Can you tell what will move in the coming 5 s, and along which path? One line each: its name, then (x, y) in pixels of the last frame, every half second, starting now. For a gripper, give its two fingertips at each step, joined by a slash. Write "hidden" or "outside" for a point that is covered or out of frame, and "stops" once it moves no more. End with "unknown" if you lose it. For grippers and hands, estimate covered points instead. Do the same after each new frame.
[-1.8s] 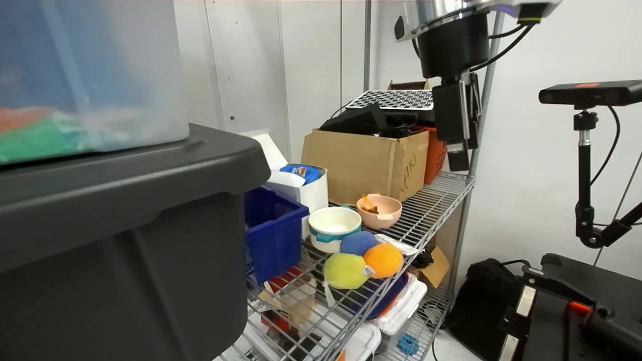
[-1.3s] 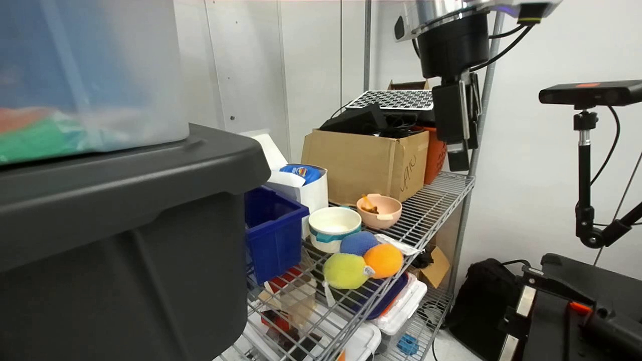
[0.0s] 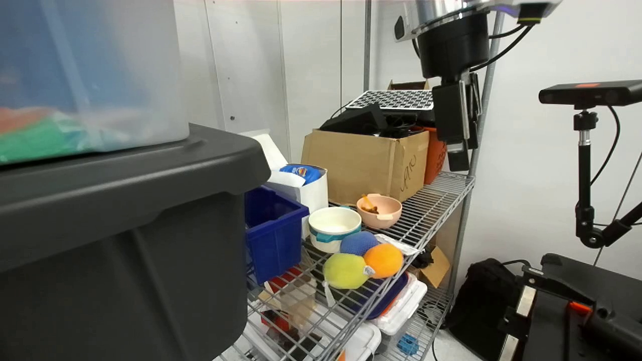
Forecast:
gripper: (470, 148)/(460, 169) (470, 148)/(460, 169) (470, 148)/(460, 169) (470, 148)/(460, 169) (470, 148)/(460, 169) (470, 148)/(460, 169) (470, 148)/(460, 169) (470, 148)/(460, 169) (471, 149)/(461, 170) (474, 144)/(461, 163) (461, 154)/(442, 171)

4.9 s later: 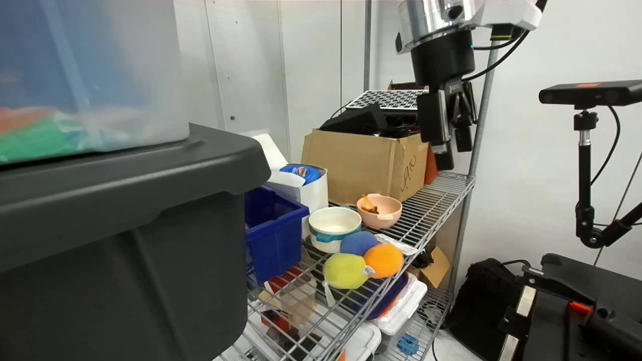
gripper: (465, 151)/(447, 169) (436, 161)/(418, 174) (409, 169)/(391, 184) (409, 173)/(392, 189) (406, 185)/(383, 201) (394, 204)/(367, 221) (391, 219)/(364, 236) (389, 231)/(362, 250) (389, 238)/(363, 257) (382, 247)/(366, 257) (375, 247)/(372, 250)

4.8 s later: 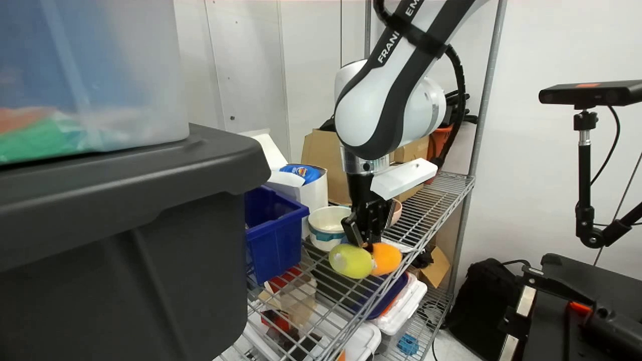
green, orange and blue plush toy: (365, 257) (365, 248) (365, 238) (365, 224) (349, 202) (314, 181) (279, 160) (261, 185) (257, 202) stops
gripper: (376, 248)/(370, 253) (374, 245)/(371, 248) (374, 231)/(371, 233) (378, 220)/(375, 222) (361, 195)/(358, 196) (322, 163)/(318, 165) (287, 151)/(282, 152) (288, 155)/(270, 158) (303, 151)/(264, 155) (344, 149)/(307, 156) (419, 155)/(389, 169)

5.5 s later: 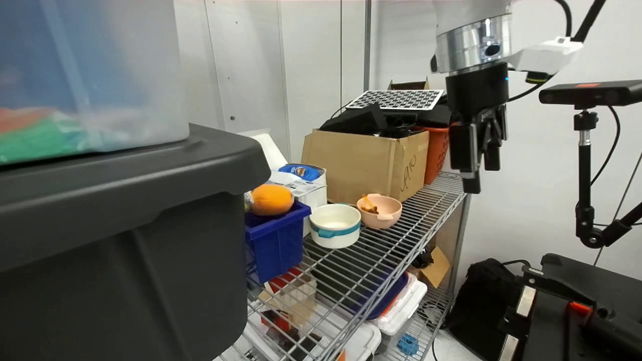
gripper: (494, 171)/(475, 192) (511, 173)/(496, 197) stops

